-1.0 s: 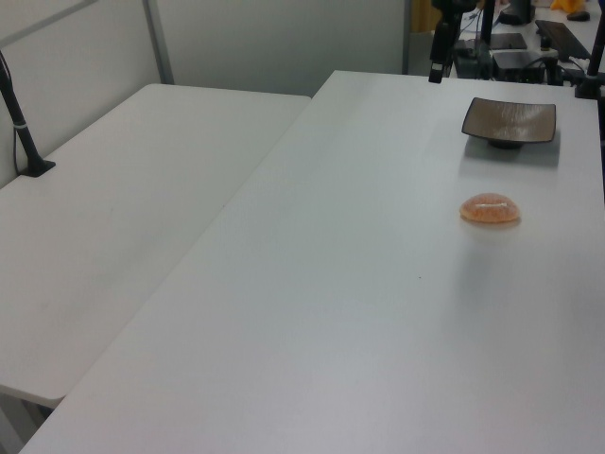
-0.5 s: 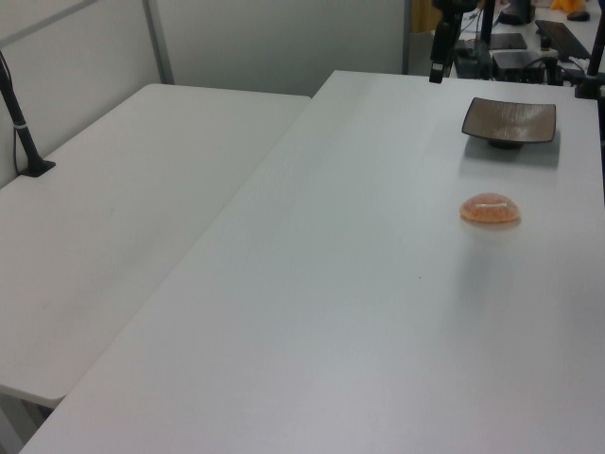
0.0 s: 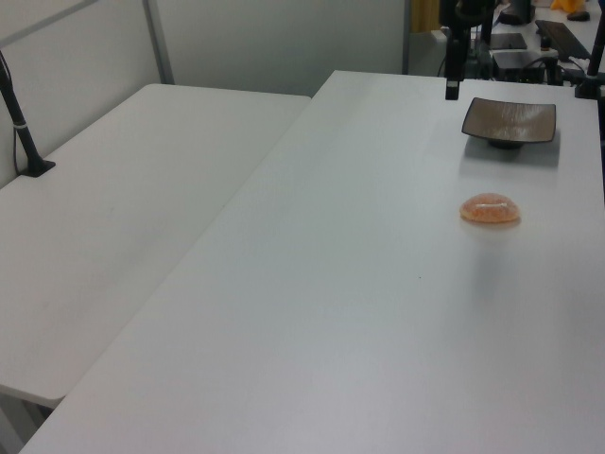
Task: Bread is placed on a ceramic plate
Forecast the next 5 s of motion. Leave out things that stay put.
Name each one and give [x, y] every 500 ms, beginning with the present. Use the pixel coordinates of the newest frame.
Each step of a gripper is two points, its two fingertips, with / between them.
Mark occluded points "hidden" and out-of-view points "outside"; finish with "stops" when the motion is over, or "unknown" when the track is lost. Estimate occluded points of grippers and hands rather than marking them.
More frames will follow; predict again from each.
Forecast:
bread roll: [490, 208] [490, 208] [490, 208] [490, 208] [490, 208] [490, 208] [491, 210] [493, 197] [489, 131] [493, 83] [497, 75]
gripper: [458, 83]/[452, 100] [489, 115]/[491, 133] [513, 140]/[517, 158] [514, 179]/[520, 202] [488, 192]/[490, 216] [487, 198]/[487, 221] [487, 211]/[488, 223] [491, 209]/[491, 214] [483, 136]/[482, 140] [489, 90]/[489, 93] [496, 80]/[497, 83]

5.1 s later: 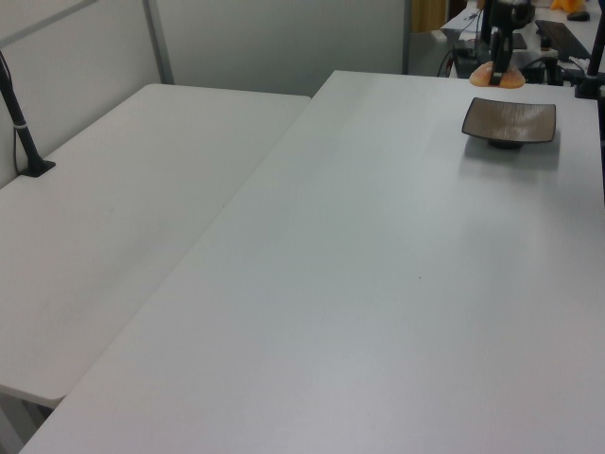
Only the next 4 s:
bread roll: [497, 76] [499, 96] [503, 115] [506, 125] stops
gripper: [493, 84]/[494, 87] [498, 109]/[499, 112] [502, 122]/[503, 126] [501, 113]/[504, 126] [492, 92]/[497, 106] [469, 34]/[463, 46] [473, 21]/[459, 29] [469, 62]/[455, 72] [451, 65]/[437, 78]

